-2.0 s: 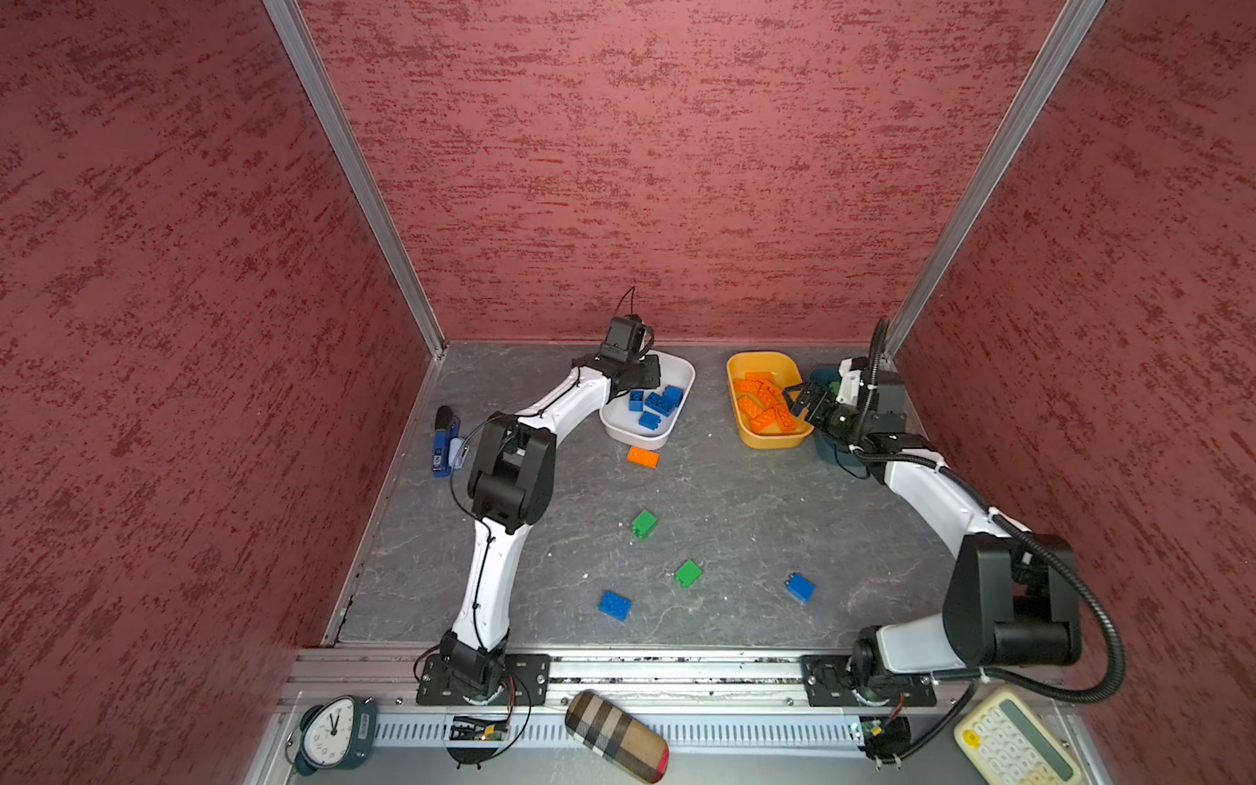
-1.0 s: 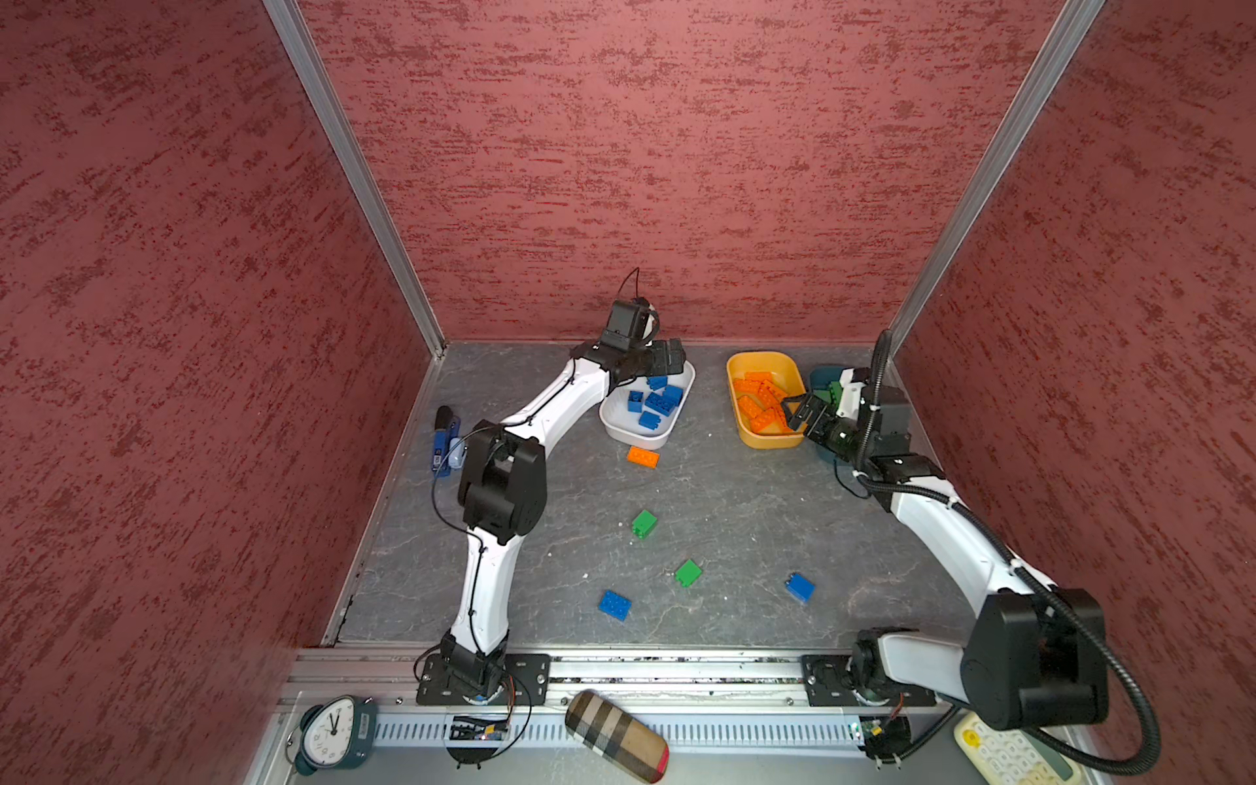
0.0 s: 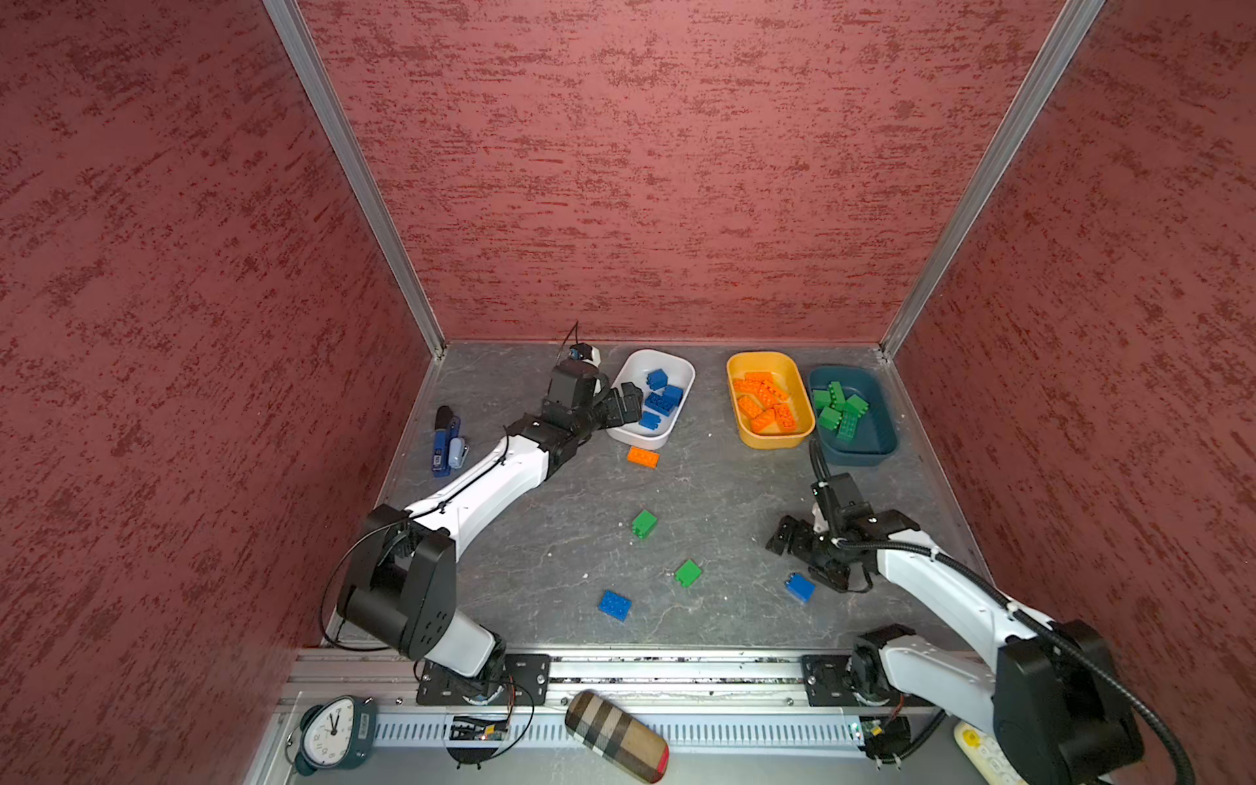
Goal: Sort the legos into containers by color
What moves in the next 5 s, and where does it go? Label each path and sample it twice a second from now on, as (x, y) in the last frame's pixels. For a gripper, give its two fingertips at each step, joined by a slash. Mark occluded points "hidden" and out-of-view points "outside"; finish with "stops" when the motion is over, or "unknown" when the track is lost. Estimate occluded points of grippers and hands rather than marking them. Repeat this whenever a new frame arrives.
blue lego brick: (799, 585) (779, 597) hidden hidden hidden hidden (667, 387) stops
robot's left gripper: (597, 401)/(640, 393) (601, 401)/(643, 393) (601, 404)/(643, 394) (591, 403)/(634, 392) (559, 415)/(602, 398) (540, 423)/(583, 402) (559, 441)/(603, 427) (611, 463)/(655, 470) (620, 452)/(662, 464) (631, 451)/(665, 462) (642, 457)/(668, 467)
robot's right gripper: (766, 548)/(809, 574) (746, 575)/(787, 596) (750, 602)/(777, 606) (738, 583)/(755, 583) (680, 426)/(693, 426) (659, 383)/(671, 383) (653, 373)/(691, 371) (710, 381)/(753, 387) (736, 373)/(781, 385) stops

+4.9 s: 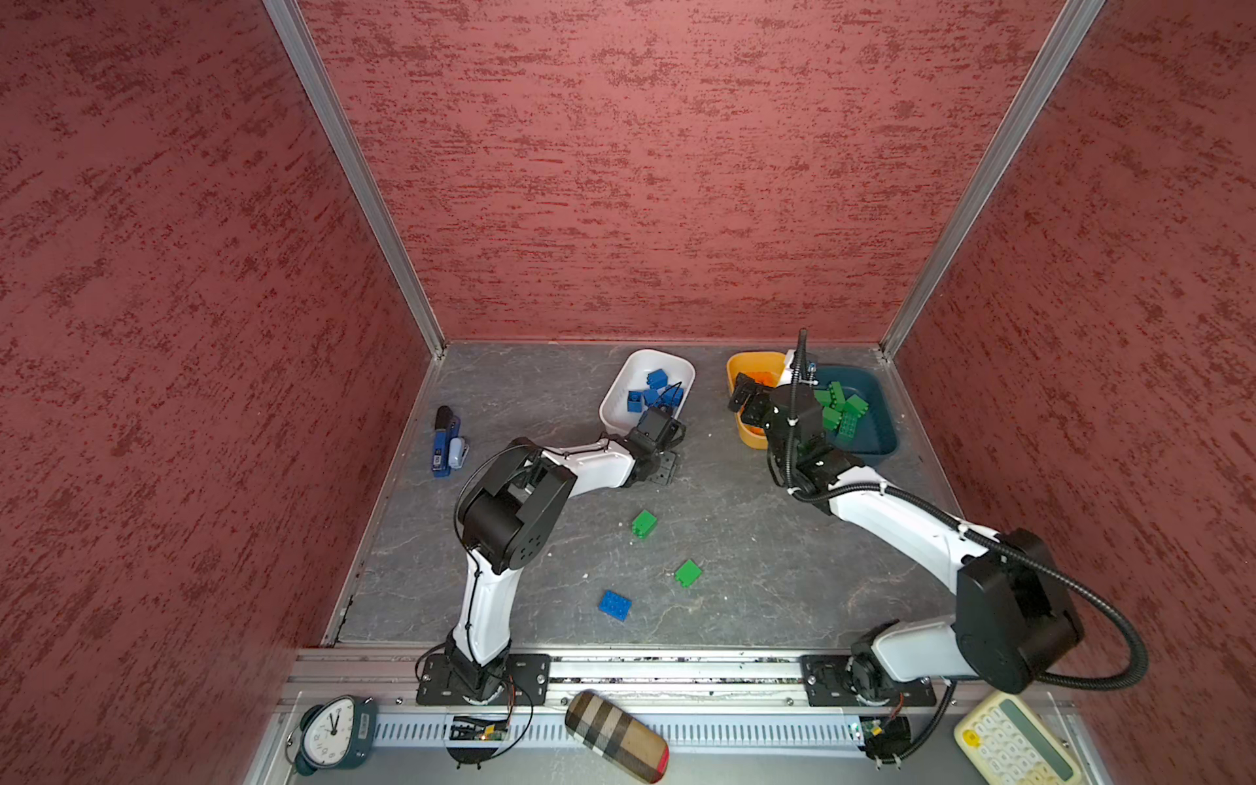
robot's left gripper: (641, 456)/(668, 466) (676, 458)/(702, 471) (759, 404)/(785, 416) (762, 398)/(803, 407) (730, 392)/(772, 399) (635, 392)/(680, 391) (600, 405)/(644, 397) (596, 404)/(640, 394) (592, 403)/(636, 392) (580, 436)/(627, 430) (584, 533)/(636, 537)
robot's right gripper: (741, 376)/(787, 389) (781, 396)/(827, 415) (851, 416)/(895, 446) (840, 417)/(884, 444) (756, 453)/(796, 461) (682, 573)/(719, 550) (669, 590)/(695, 563) (679, 581)/(695, 566) (728, 478)/(748, 473) (819, 400)/(838, 406) (850, 398)/(877, 408)

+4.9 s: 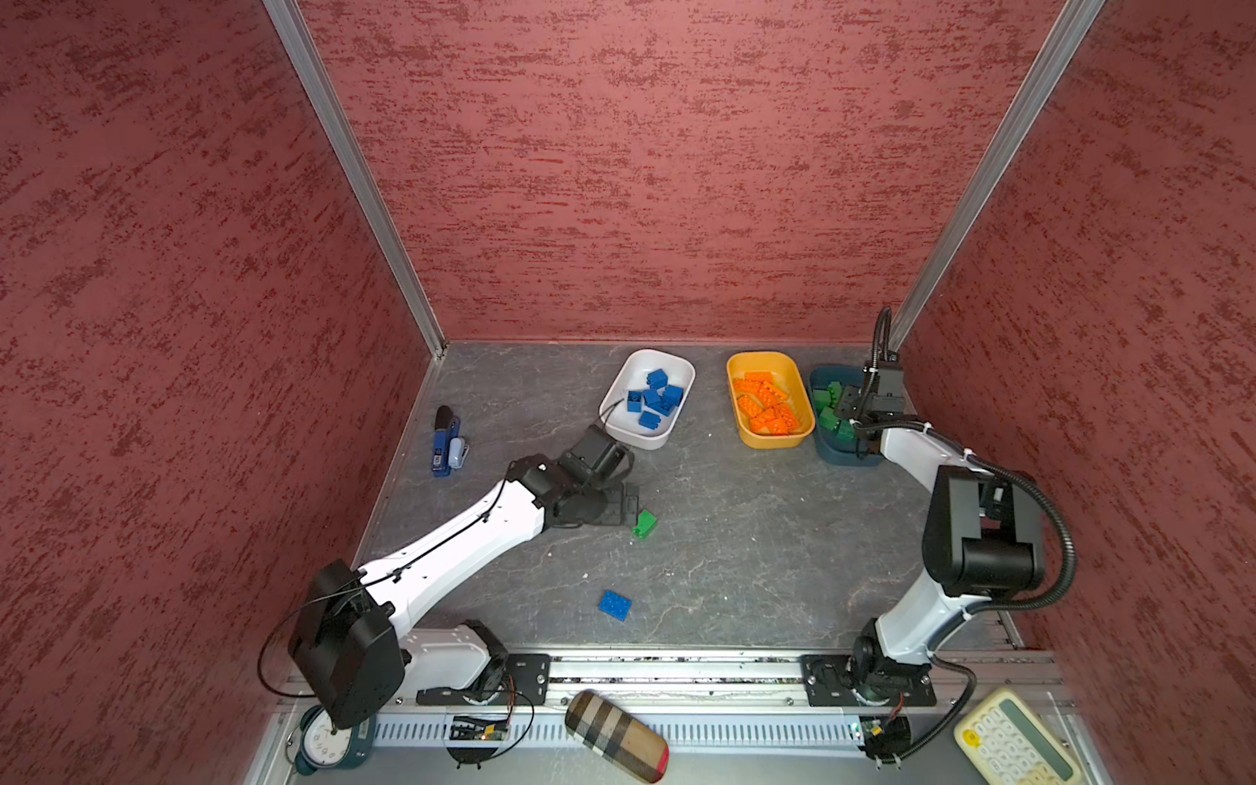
blue lego brick: (614, 604) hidden hidden hidden hidden hidden (652, 428) stops
robot's left gripper: (582, 508)/(633, 508) (581, 603)/(631, 619) (597, 602)/(623, 616) (608, 546)/(632, 555) (611, 395)/(633, 393) (638, 372)/(658, 370) (627, 388)/(665, 389) (610, 371)/(655, 369) (510, 421)/(553, 398) (494, 436)/(535, 408) (502, 433)/(542, 405)
robot's right gripper: (851, 396)/(870, 403) (842, 395)/(885, 414) (843, 396)/(888, 415) (806, 388)/(852, 398) (719, 429)/(761, 424) (684, 474)/(724, 460) (686, 475)/(726, 461) (662, 497)/(698, 473) (633, 543)/(662, 508) (629, 536)/(647, 514) (636, 529)/(650, 514)

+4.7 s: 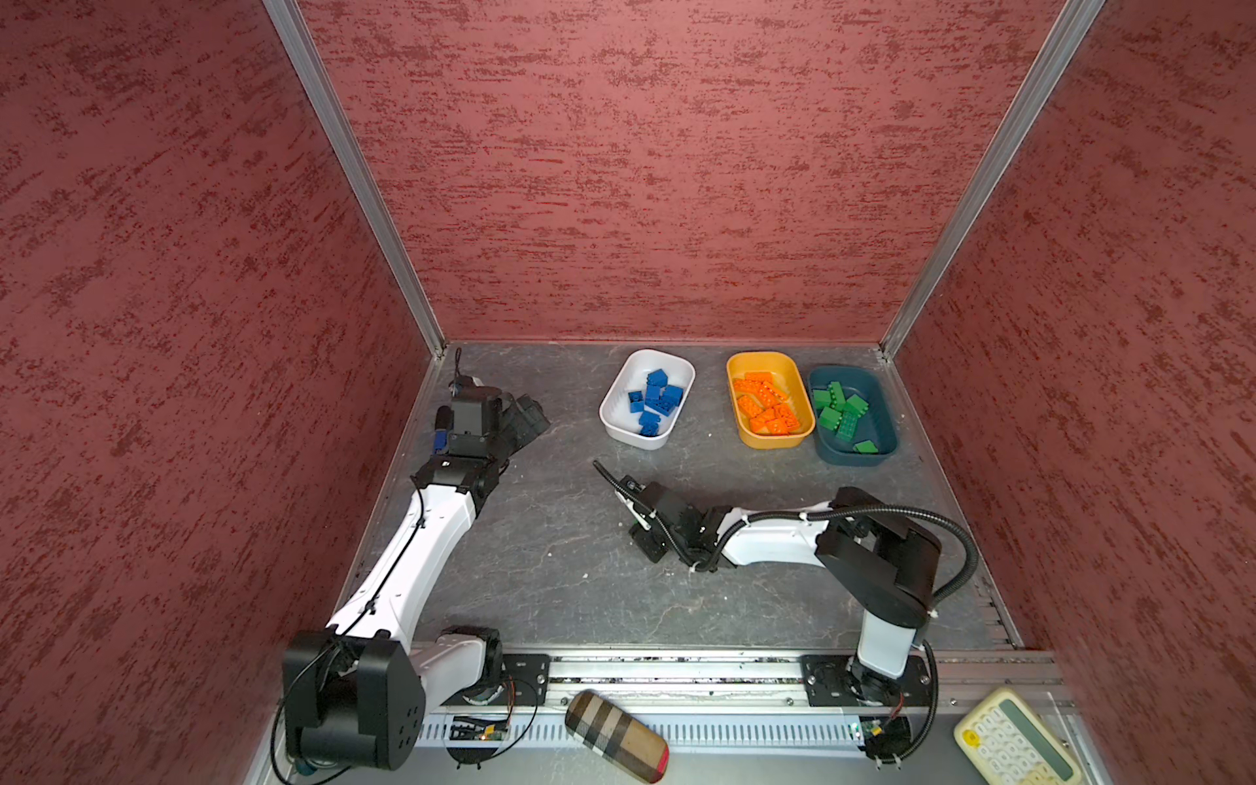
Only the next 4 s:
robot's left gripper: (497, 434)/(538, 406) (509, 431)/(548, 404) (596, 407)/(642, 405) (588, 398)/(636, 396) (559, 410)/(606, 400) (490, 428)/(537, 408) (451, 461)/(496, 439) (481, 442)/(527, 434) (482, 442)/(528, 434)
robot's right gripper: (633, 532)/(648, 516) (642, 515)/(657, 501) (749, 416)/(768, 414) (824, 394)/(842, 399) (865, 408)/(890, 416) (869, 389)/(918, 409) (861, 456)/(907, 479) (830, 445)/(875, 454) (817, 436)/(863, 442)

